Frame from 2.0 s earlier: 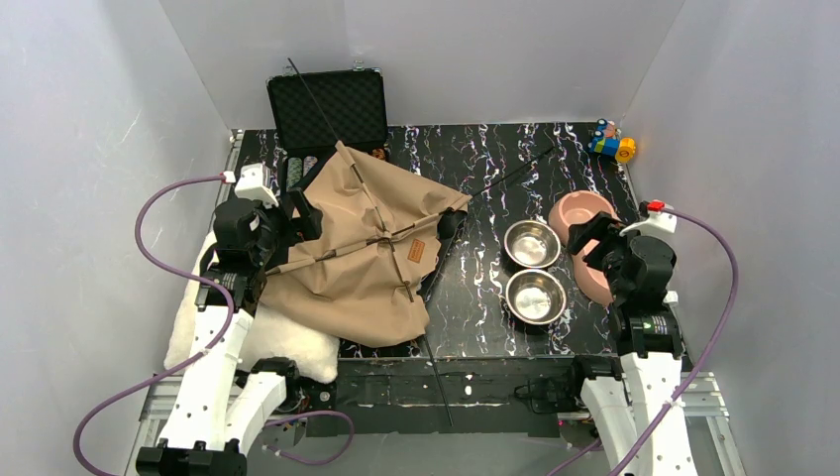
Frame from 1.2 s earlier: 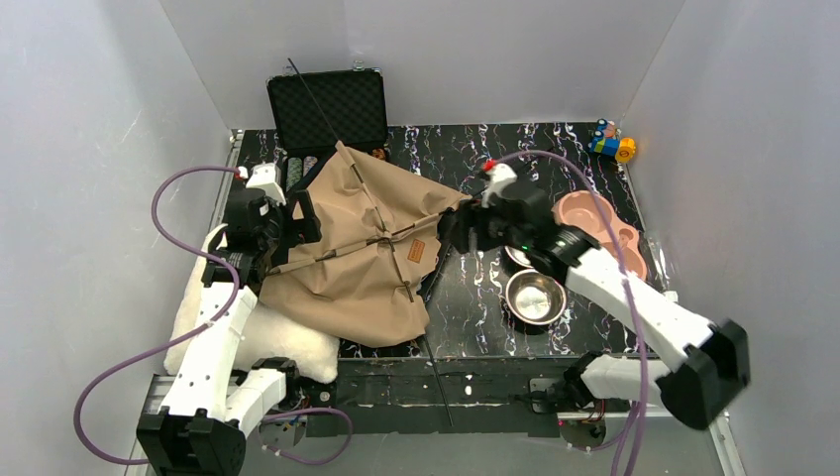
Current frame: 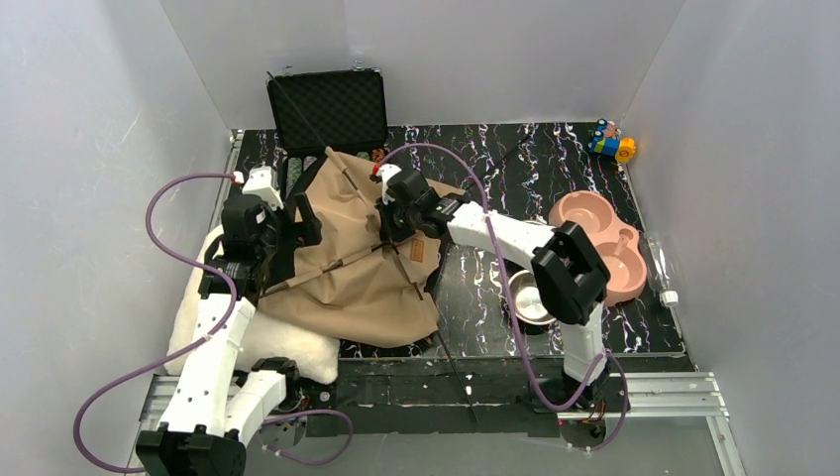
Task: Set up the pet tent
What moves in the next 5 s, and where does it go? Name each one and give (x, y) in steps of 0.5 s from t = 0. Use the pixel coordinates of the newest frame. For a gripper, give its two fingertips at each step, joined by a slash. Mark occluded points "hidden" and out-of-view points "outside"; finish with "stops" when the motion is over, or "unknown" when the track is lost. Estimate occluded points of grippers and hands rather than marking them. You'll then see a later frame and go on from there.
tan fabric pet tent with black poles: (361, 255) (394, 291) (426, 320) (436, 331) stops
steel bowl: (535, 297) (539, 299) (550, 301) (558, 302) stops
robot's left gripper: (281, 229)/(319, 223) (293, 222)/(329, 219) (324, 220)/(354, 223) (333, 229)/(361, 230) (335, 235)/(363, 231) (361, 256)/(383, 252) (374, 269)/(389, 266) (384, 269)/(384, 269) stops
robot's right gripper: (382, 235)/(383, 235) (428, 285)/(428, 285) (472, 300)/(473, 300) (459, 300)/(492, 289) (415, 262)/(431, 253) (407, 265)/(417, 259) (410, 263)/(417, 258) (418, 265)/(418, 265) (421, 270)/(427, 265) (407, 262)/(417, 255) (425, 271)/(425, 270)

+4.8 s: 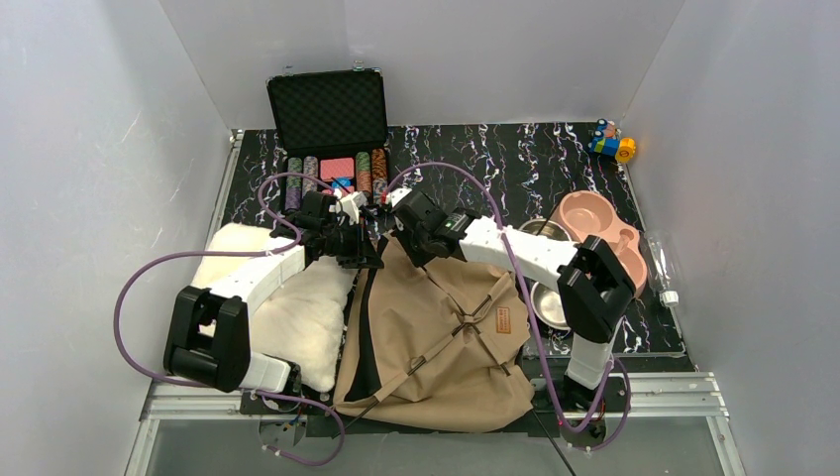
tan fabric pet tent with black poles: (436, 333) (436, 334) (436, 334) (436, 334) (436, 333) (438, 333) (440, 333) (442, 335) (459, 350) (468, 357) (469, 356)
steel bowl: (559, 302) (560, 302) (560, 302) (560, 302) (561, 302) (562, 302) (562, 302) (562, 302) (585, 319) (596, 327) (596, 327)
robot's left gripper: (384, 265)/(384, 265) (384, 264)/(384, 264) (385, 264)/(385, 264) (385, 263)/(385, 263) (385, 262)/(385, 262) (386, 260)/(386, 260) (387, 261)/(387, 261) (374, 259)/(394, 261) (362, 249)/(391, 247) (351, 240)/(382, 239) (357, 266)/(385, 259)
robot's right gripper: (412, 259)/(414, 257) (428, 271)/(428, 271) (405, 257)/(420, 247) (416, 261)/(416, 261) (427, 273)/(435, 268) (396, 236)/(411, 229) (386, 238)/(397, 232) (401, 248)/(401, 248) (432, 256)/(432, 256) (437, 269)/(454, 262) (407, 231)/(424, 222)

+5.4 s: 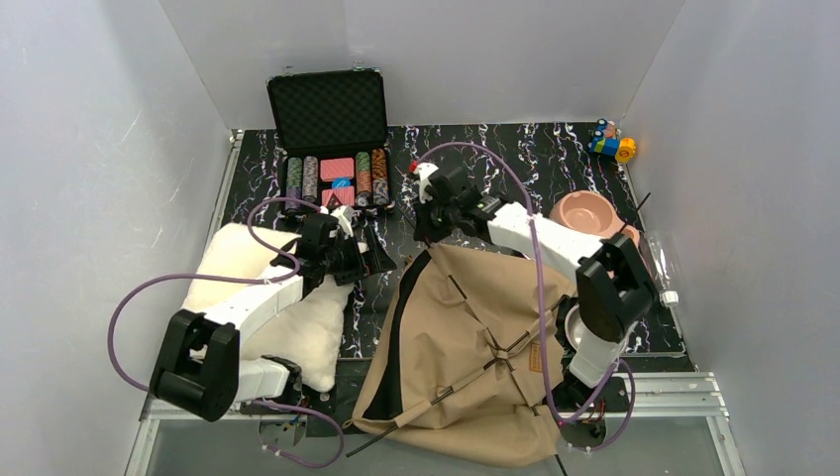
robot's left gripper: (370, 275)/(396, 267) (400, 282)/(421, 276) (430, 275)/(430, 275) (409, 242)/(409, 242) (397, 249)/(397, 249) (399, 250)/(399, 250) stops
robot's right gripper: (416, 237)/(417, 237) (430, 245)/(430, 245) (432, 247)/(432, 247) (438, 253)/(438, 253) (439, 264)/(440, 264) (434, 271)/(434, 271) (431, 273)/(431, 273) (431, 272)/(431, 272) (431, 271)/(431, 271) (429, 271)/(430, 271) (424, 268)/(424, 268)

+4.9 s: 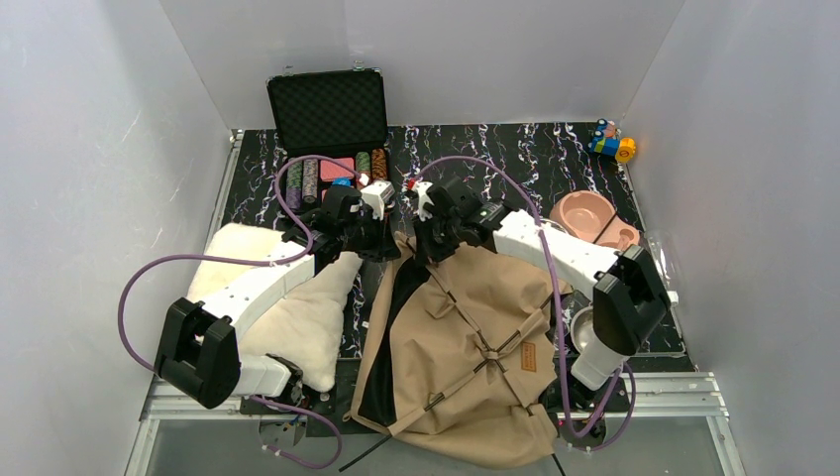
tan fabric pet tent with black poles: (459, 352) (457, 351) (451, 346) (448, 346) (446, 346) (445, 343) (444, 337) (447, 323) (457, 316) (464, 306) (444, 289)
robot's left gripper: (401, 254)/(401, 254) (392, 254)/(392, 254) (386, 252)/(386, 252) (383, 253)/(383, 253) (381, 254)/(381, 254) (382, 254)/(382, 254) (365, 214)/(397, 223) (368, 206)/(399, 217) (365, 196)/(397, 209) (355, 190)/(388, 203) (390, 245)/(416, 260)
robot's right gripper: (417, 263)/(417, 263) (407, 262)/(420, 254) (451, 300)/(470, 289) (488, 362)/(505, 357) (495, 384)/(511, 380) (502, 380)/(506, 379) (491, 357)/(491, 357) (499, 331)/(499, 331) (513, 318)/(513, 318) (510, 294)/(510, 294) (477, 295)/(477, 295)

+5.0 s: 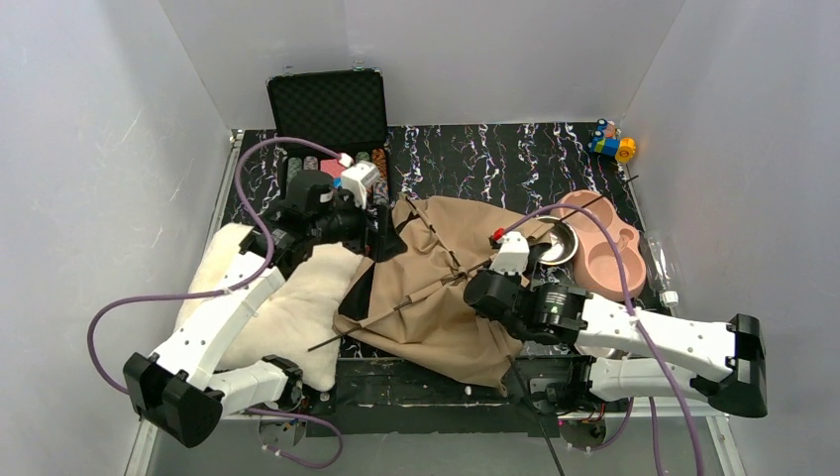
tan fabric pet tent with black poles: (444, 289) (445, 292) (445, 292) (445, 292) (447, 287) (450, 249) (434, 233) (434, 214) stops
white fluffy cushion: (266, 306) (264, 306) (263, 306) (262, 306) (262, 306) (260, 302) (261, 294) (260, 287) stops
robot's left gripper: (380, 234)/(407, 248) (406, 268)/(430, 289) (405, 274)/(429, 297) (412, 277)/(428, 291) (429, 282)/(429, 282) (433, 229)/(433, 229) (389, 192)/(423, 207) (358, 247)/(393, 256) (363, 264)/(395, 272) (367, 268)/(399, 275) (374, 269)/(404, 276)
robot's right gripper: (479, 291)/(479, 291) (459, 306)/(481, 307) (481, 352)/(514, 351) (502, 389)/(523, 389) (498, 379)/(498, 379) (479, 335)/(479, 335) (445, 301)/(445, 301) (427, 280)/(448, 281) (437, 339)/(465, 336) (456, 395)/(479, 394) (448, 382)/(448, 382)

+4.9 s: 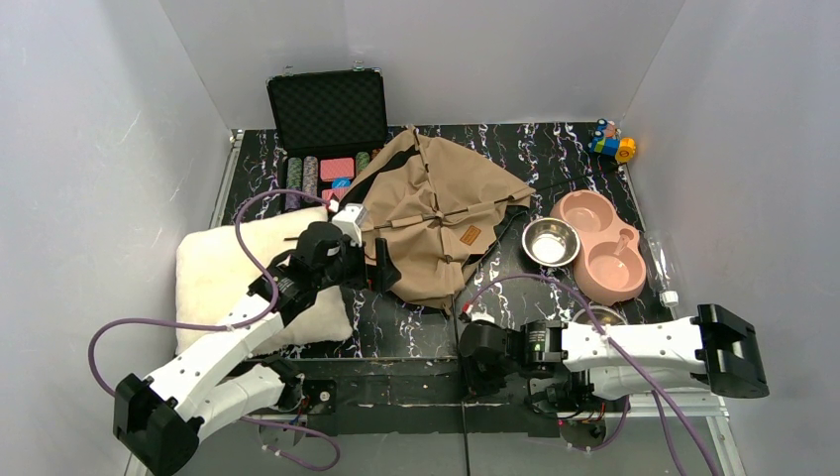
tan fabric pet tent with black poles: (432, 214) (425, 203) (424, 197) (424, 193) (425, 185) (421, 179) (420, 173) (425, 171) stops
robot's left gripper: (369, 268)/(400, 275) (398, 291)/(424, 295) (434, 313)/(452, 313) (451, 305)/(452, 305) (459, 275)/(459, 275) (455, 261)/(455, 261) (450, 251)/(455, 251) (433, 248)/(457, 250) (457, 281)/(469, 286) (477, 294)/(477, 294) (479, 285)/(479, 285)
robot's right gripper: (458, 397)/(462, 397) (439, 359)/(439, 359) (440, 347)/(440, 347) (436, 338)/(452, 335) (442, 364)/(461, 361) (445, 376)/(453, 374) (448, 360)/(448, 360) (448, 346)/(448, 346) (448, 346)/(448, 346) (453, 337)/(462, 335) (448, 328)/(460, 326)

